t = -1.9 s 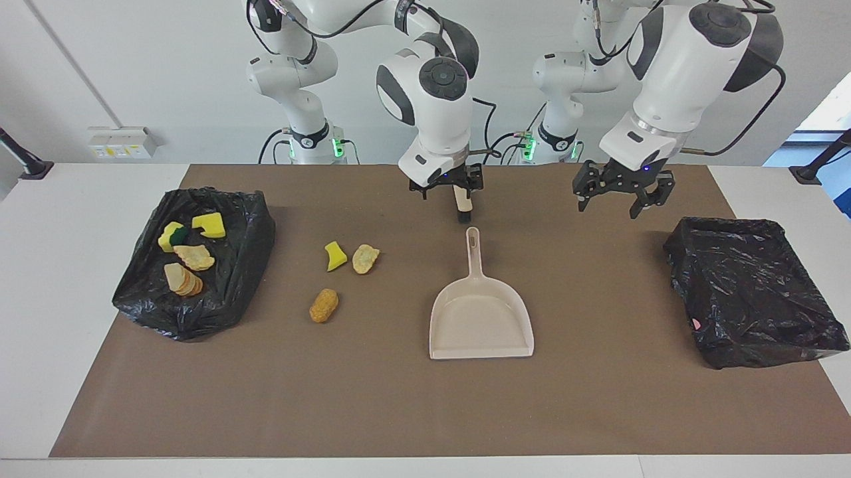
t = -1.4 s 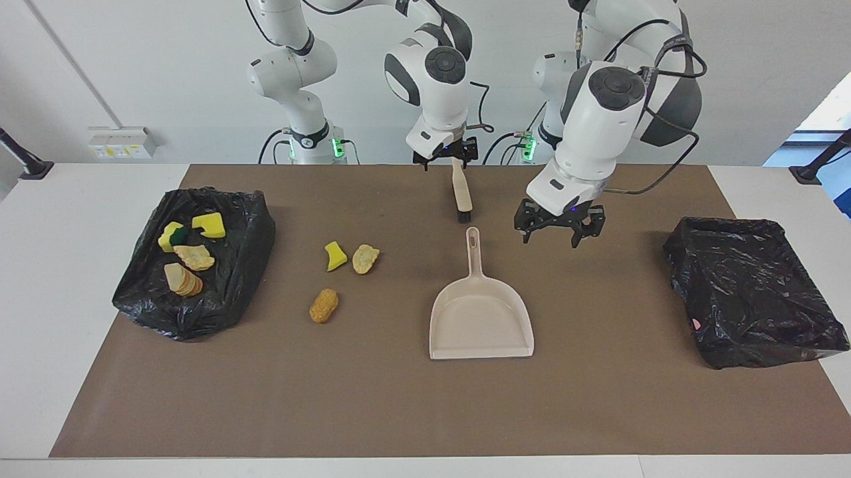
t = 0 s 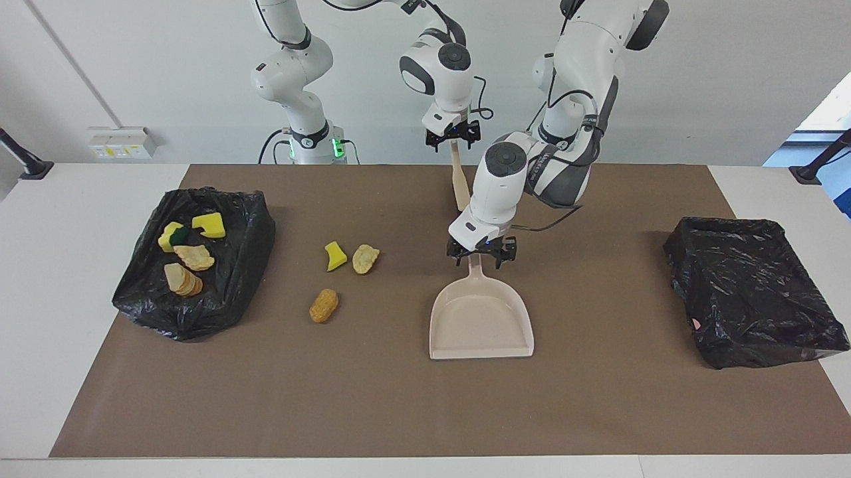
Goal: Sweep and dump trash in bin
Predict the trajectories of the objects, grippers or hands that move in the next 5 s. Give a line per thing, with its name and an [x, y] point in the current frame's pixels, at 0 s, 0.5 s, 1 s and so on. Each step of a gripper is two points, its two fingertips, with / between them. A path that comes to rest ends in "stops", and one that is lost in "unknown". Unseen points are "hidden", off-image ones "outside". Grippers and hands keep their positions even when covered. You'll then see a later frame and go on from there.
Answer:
wooden-handled brush: [460, 185] [460, 185] [460, 185] [459, 185] [455, 185] [426, 183] [371, 198] [325, 211] [323, 221] [347, 227] [380, 229]
beige dustpan: [480, 309] [480, 309] [480, 309] [475, 314] [468, 314] [460, 300] [461, 285] [455, 271] [450, 262] stops
yellow sponge piece: [335, 255] [335, 255] [335, 255] [335, 255] [335, 255] [335, 255] [335, 255] [335, 255] [343, 255] [362, 255] [394, 254]
pale bread scrap: [366, 258] [366, 258] [366, 258] [366, 258] [366, 258] [366, 258] [366, 258] [366, 258] [371, 257] [383, 257] [410, 252]
robot's left gripper: [460, 264]/[496, 266] [460, 264]/[491, 266] [459, 264]/[486, 267] [471, 270]/[483, 271] [486, 269]/[499, 273] [496, 263]/[505, 272] [502, 256]/[508, 266] [495, 243]/[501, 252] [489, 235]/[493, 245] stops
robot's right gripper: [438, 150]/[468, 148] [437, 153]/[465, 151] [444, 155]/[459, 154] [449, 156]/[457, 155] [449, 156]/[458, 156] [424, 149]/[433, 149] [374, 159]/[383, 161] [327, 173]/[337, 176] [323, 184]/[332, 187] [339, 192]/[349, 193] [378, 192]/[387, 191]

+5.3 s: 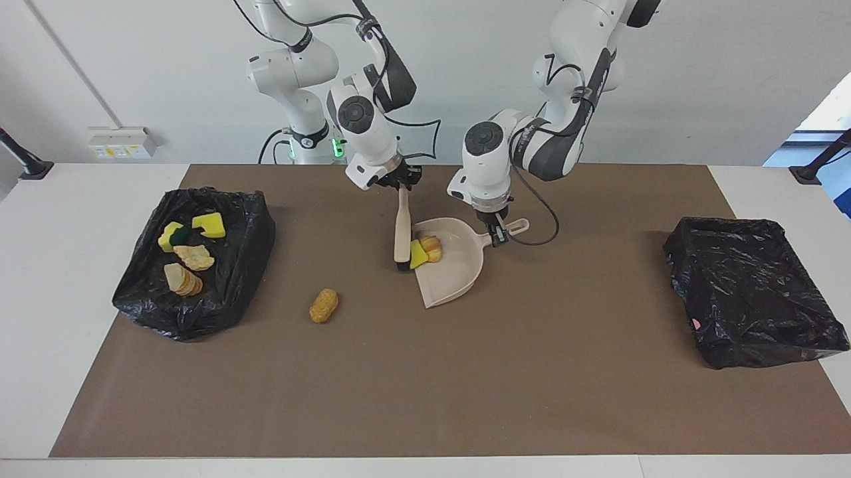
wooden-handled brush: [403, 228] [397, 228] [385, 232] [322, 264] [315, 283] [325, 293] [377, 279] [422, 260] [422, 260] [407, 259] [393, 239]
beige dustpan: [451, 258] [451, 258] [451, 258] [456, 262] [456, 262] [456, 263] [456, 263] [456, 263] [458, 262] [464, 262] [494, 263]
yellow sponge piece: [418, 254] [426, 256] [434, 259] [439, 263] [440, 264] [440, 266] [441, 265] [450, 261] [455, 260] [460, 260] [490, 261]
pale bread scrap: [431, 248] [437, 247] [443, 246] [447, 250] [448, 250] [448, 251] [449, 251] [453, 249] [455, 246] [462, 246] [491, 248]
golden-brown nugget: [323, 305] [323, 305] [323, 305] [323, 305] [329, 303] [347, 299] [401, 289] [443, 276] [448, 276] [450, 275] [478, 276]
robot's left gripper: [492, 236]/[497, 246] [493, 236]/[497, 246] [493, 237]/[497, 246] [497, 239]/[502, 248] [497, 239]/[503, 248] [497, 239]/[503, 248] [497, 239]/[503, 248] [497, 239]/[503, 248] [500, 243]/[504, 253] [503, 247]/[506, 257] [539, 251]/[542, 262]
robot's right gripper: [401, 188]/[410, 188] [415, 186]/[424, 184] [378, 192]/[388, 191] [312, 222]/[322, 222] [265, 253]/[276, 253] [313, 249]/[323, 247] [364, 237]/[373, 235] [410, 217]/[419, 214] [410, 217]/[419, 215] [393, 222]/[403, 220] [385, 197]/[396, 197]

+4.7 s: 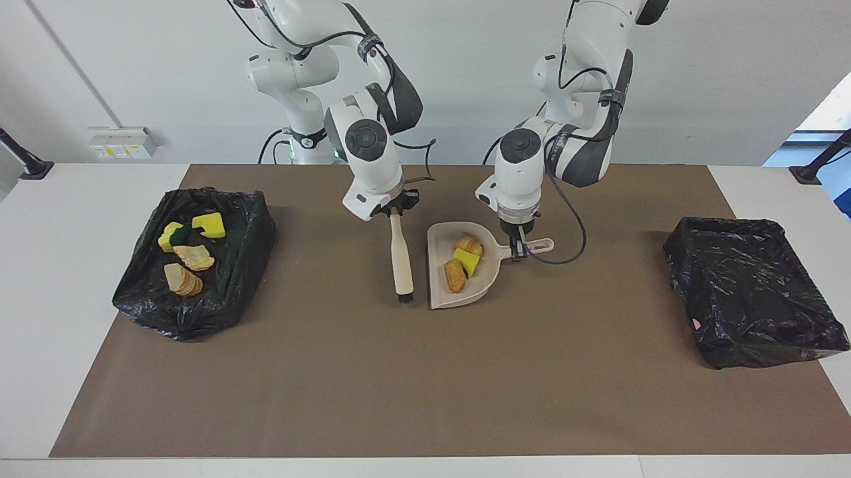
wooden-handled brush: [400, 256] [397, 227] [429, 204] [441, 199] [440, 195] stops
beige dustpan: [469, 262] [519, 263] [587, 262] [656, 256] [736, 245] [795, 249] [816, 253] [825, 248] [830, 243] [793, 254] [706, 275]
yellow sponge piece: [465, 260] [514, 261] [582, 258] [653, 251] [733, 241] [785, 246] [786, 251] [778, 253] [769, 264] hidden [766, 270]
pale bread scrap: [468, 247] [515, 248] [579, 244] [642, 237] [719, 227] [773, 231] [775, 237] [730, 239] [706, 239] hidden [706, 239]
golden-brown nugget: [455, 275] [503, 276] [575, 276] [653, 269] [737, 260] [785, 263] [788, 269] [750, 280] [726, 285] hidden [727, 285]
robot's left gripper: [515, 250]/[517, 260] [563, 250]/[567, 260] [635, 242]/[642, 253] [702, 232]/[712, 243] [789, 216]/[802, 226] outside outside outside outside outside [762, 230]/[775, 241]
robot's right gripper: [390, 214]/[399, 213] [395, 184]/[405, 184] [424, 168]/[433, 168] [435, 167]/[444, 167] [433, 165]/[441, 165] [433, 166]/[442, 167] [435, 165]/[443, 166] [434, 165]/[443, 166] [427, 165]/[450, 166] [423, 180]/[455, 182] [390, 213]/[424, 216]

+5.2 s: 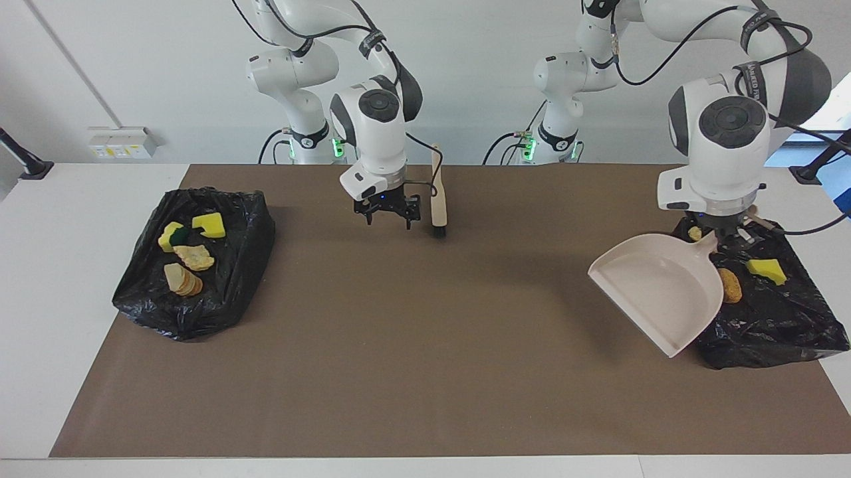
beige dustpan: [664, 284] [579, 305] [516, 310] [468, 312] [444, 317] [437, 320] stops
robot's left gripper: [711, 237]/[725, 247] [600, 253]/[614, 260] [522, 257]/[536, 260] [471, 261]/[484, 262] [441, 275]/[454, 277] [435, 273]/[452, 275] [434, 267]/[471, 270] [473, 251]/[513, 251] [541, 214]/[585, 216] [599, 181]/[647, 182] [637, 147]/[686, 149]
robot's right gripper: [372, 223]/[407, 227] [337, 225]/[375, 233] [297, 206]/[339, 214] [259, 185]/[303, 194] [222, 171]/[267, 181] [170, 160]/[219, 166] [173, 155]/[221, 157] [181, 156]/[228, 157] [198, 157]/[245, 158] [198, 156]/[244, 158] [190, 160]/[236, 163]

